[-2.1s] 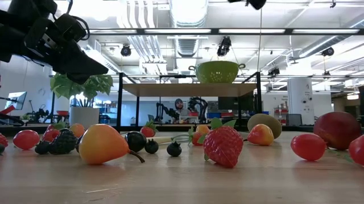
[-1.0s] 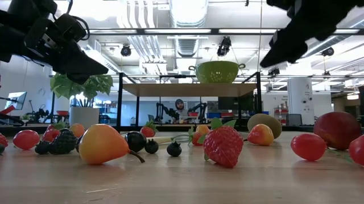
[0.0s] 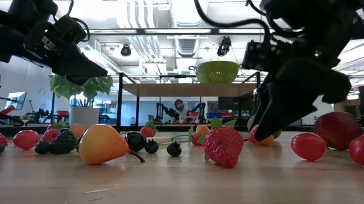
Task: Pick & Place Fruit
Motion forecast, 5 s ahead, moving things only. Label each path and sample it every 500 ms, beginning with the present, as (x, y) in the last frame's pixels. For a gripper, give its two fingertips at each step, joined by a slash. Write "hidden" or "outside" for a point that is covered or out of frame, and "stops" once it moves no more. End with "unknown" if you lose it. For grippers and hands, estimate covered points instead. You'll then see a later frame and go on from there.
small yellow-red cherry: (260, 135) (261, 135) (246, 101) (231, 67) (220, 36) (224, 45) (227, 58) hidden hidden hidden hidden
robot's right gripper: (251, 149)/(249, 144) (255, 151)/(253, 148) (257, 144)/(255, 141) (234, 88)/(234, 85) (218, 43)/(221, 43) (224, 54)/(228, 55) (224, 70)/(228, 69) (226, 75)/(230, 74) (226, 76)/(233, 75) (225, 63)/(230, 62) (226, 53)/(229, 54)

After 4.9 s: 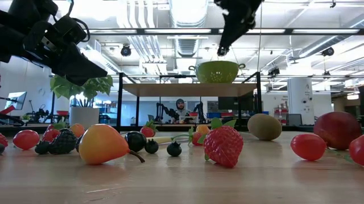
brown kiwi: (264, 127) (264, 127) (264, 127) (264, 127) (265, 127) (265, 127) (264, 127) (262, 125) (237, 98) (224, 47) (222, 34)
robot's right gripper: (223, 53)/(226, 54) (259, 74)/(260, 75) (264, 93)/(271, 93) (251, 102)/(267, 105) (251, 122)/(271, 127) (257, 133)/(274, 138) (258, 135)/(270, 138) (259, 135)/(270, 138) (232, 97)/(239, 104) (217, 29)/(224, 40) (221, 33)/(229, 40)

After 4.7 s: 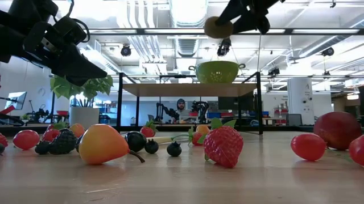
brown kiwi: (218, 27) (225, 39) (230, 49) (229, 55) (228, 61) (228, 65) hidden hidden hidden hidden hidden
robot's right gripper: (219, 32)/(226, 40) (223, 40)/(232, 45) (229, 57)/(238, 61) (226, 59)/(235, 65) (227, 62)/(236, 67) (226, 67)/(238, 72) (223, 42)/(234, 49) (226, 16)/(230, 22) outside outside outside

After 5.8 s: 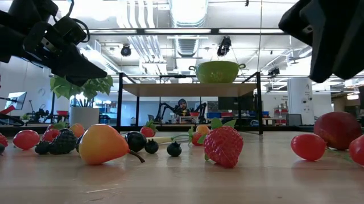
red oval tomato: (308, 147) (308, 147) (308, 147) (300, 145) (287, 138) (255, 85) (236, 52) (231, 52) (226, 51) (226, 53) (226, 58)
robot's right gripper: (324, 93)/(306, 96) (307, 129)/(285, 126) (307, 161)/(284, 152) (297, 166)/(284, 159) (285, 161)/(278, 158) (255, 97)/(251, 98) (222, 44)/(222, 46) (218, 50)/(220, 51) (224, 60)/(227, 60) (225, 62)/(229, 63) (225, 63)/(229, 63)

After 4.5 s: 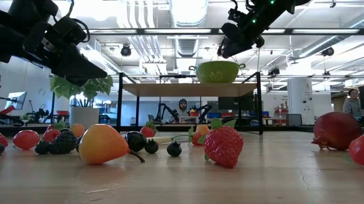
robot's right gripper: (225, 62)/(229, 63) (225, 63)/(229, 63) (223, 60)/(228, 60) (219, 41)/(222, 42) (241, 4)/(238, 9) outside outside outside outside/(356, 131) outside/(340, 155) outside/(338, 172)

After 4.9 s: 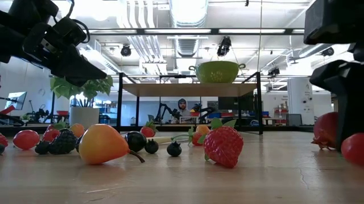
red cherry with stem: (358, 150) (350, 148) (300, 129) (262, 126) (239, 138) (235, 138) (235, 138) (235, 138) (232, 113) (228, 89) (226, 74)
robot's right gripper: outside/(338, 170) (355, 179)/(340, 172) (296, 151)/(289, 147) (265, 108)/(264, 108) (256, 107)/(255, 107) (234, 133)/(233, 128) (229, 148)/(230, 140) (227, 154)/(229, 149) (231, 155)/(231, 151) (230, 119)/(229, 118) (218, 59)/(219, 61)

